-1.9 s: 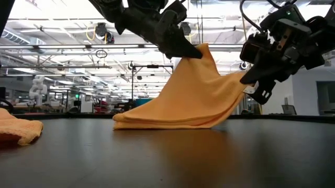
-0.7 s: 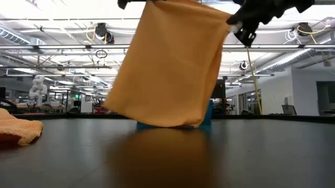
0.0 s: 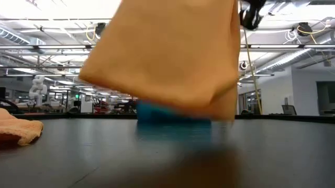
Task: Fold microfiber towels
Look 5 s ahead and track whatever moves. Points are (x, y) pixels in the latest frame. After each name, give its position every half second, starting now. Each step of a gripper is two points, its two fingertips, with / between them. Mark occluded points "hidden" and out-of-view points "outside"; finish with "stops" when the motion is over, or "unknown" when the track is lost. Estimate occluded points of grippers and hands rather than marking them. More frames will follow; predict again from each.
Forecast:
orange microfiber towel: (169, 50) (165, 99) (159, 101) (153, 102) (149, 108) (149, 112) (148, 116) (148, 119) stops
left gripper: outside (149, 60)/(147, 57) (141, 67)/(139, 65) (132, 75)/(130, 73) (120, 85)/(118, 83) (108, 95)/(106, 91) (109, 80)/(101, 70) (113, 71)/(100, 57) (123, 87)/(113, 79) (134, 99)/(125, 96) (142, 99)/(133, 97)
right gripper: (236, 0)/(238, 0) (209, 69)/(210, 67) (202, 70)/(203, 68) (194, 72)/(196, 69) (193, 96)/(194, 93) (203, 103)/(204, 100) (205, 95)/(203, 91) (206, 92)/(201, 87) (203, 104)/(195, 98) (202, 114)/(191, 107) (202, 114)/(195, 110)

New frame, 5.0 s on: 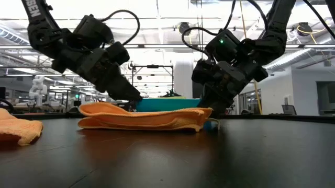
orange microfiber towel: (147, 119) (152, 116) (157, 113) (162, 110) (166, 101) (169, 92) (172, 86) (172, 83) (172, 80) (172, 83) (173, 90)
left gripper: (142, 99)/(133, 97) (139, 102)/(133, 101) (137, 105)/(132, 104) (136, 105)/(133, 104) (143, 90)/(140, 89) (149, 75)/(147, 73) (153, 65)/(151, 63) (154, 62)/(152, 61) (154, 60)/(152, 58) (153, 64)/(152, 63) (153, 73)/(152, 72)
right gripper: (202, 114)/(195, 110) (196, 103)/(193, 100) (191, 92)/(191, 90) (188, 82)/(189, 80) (188, 72)/(190, 70) (189, 62)/(191, 60) (190, 57)/(192, 55) (191, 58)/(193, 57) (193, 60)/(194, 59) (193, 65)/(195, 63) (193, 72)/(195, 71)

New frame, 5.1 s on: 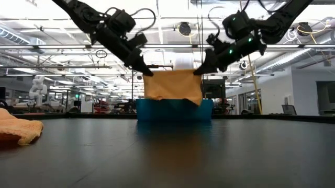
orange microfiber towel: (173, 91) (174, 96) (173, 101) stops
left gripper: (153, 75)/(152, 74) (153, 81)/(152, 80) (154, 95)/(152, 93) (149, 97)/(146, 85) (137, 61)/(134, 52) (125, 25)/(122, 19) (114, 25)/(111, 20) (112, 31)/(108, 25) (107, 36)/(103, 30) (95, 38)/(90, 32) (100, 37)/(94, 31)
right gripper: (193, 74)/(195, 72) (194, 83)/(195, 81) (194, 93)/(196, 92) (195, 96)/(196, 92) (205, 74)/(206, 70) (214, 53)/(216, 48) (233, 46)/(237, 40) (231, 60)/(235, 54) (228, 72)/(232, 65) (221, 76)/(227, 68) (197, 80)/(204, 69)

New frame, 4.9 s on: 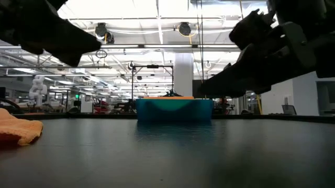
orange microfiber towel: (5, 128) (5, 128) (5, 128) (5, 128) (5, 128) (5, 128) (8, 128) (35, 114) (48, 104) (55, 97) (49, 99)
left gripper: (101, 46)/(96, 39) (97, 0)/(89, 0) outside outside outside outside outside (18, 117)/(25, 107) (20, 100)/(28, 91) (22, 80)/(32, 70) (5, 75)/(7, 62)
right gripper: (198, 91)/(203, 84) (193, 34)/(207, 11) (178, 31)/(186, 11) (180, 29)/(186, 9) (171, 44)/(177, 27) (166, 54)/(174, 40) (160, 60)/(165, 48) (153, 60)/(160, 51) (151, 83)/(158, 73) (150, 113)/(156, 99) (146, 109)/(150, 104)

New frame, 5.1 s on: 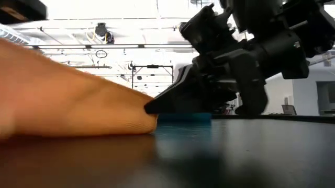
orange microfiber towel: (47, 99) (47, 102) (48, 105) (49, 107) (49, 109) (48, 110) (49, 111) (56, 111) (56, 115) (54, 112) (55, 109)
right gripper: (145, 109)/(149, 104) (146, 116)/(149, 113) (148, 119)/(151, 116) (150, 122)/(153, 119) (151, 124)/(154, 122) stops

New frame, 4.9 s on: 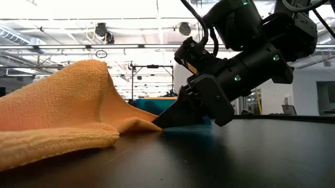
orange microfiber towel: (52, 114) (67, 91) (83, 68) (104, 57) (123, 60) (121, 74) (120, 80) (124, 83) (126, 94) (141, 109) (144, 104)
left gripper: outside outside outside outside outside (15, 1)/(16, 0) outside outside (24, 8)/(23, 6) (53, 59)/(51, 56) (47, 54)/(45, 50)
right gripper: (151, 124)/(154, 122) outside outside outside outside (222, 21)/(224, 18) (222, 16)/(225, 14) (238, 30)/(240, 28) (245, 62)/(247, 60) (231, 69)/(233, 67) (251, 60)/(253, 57)

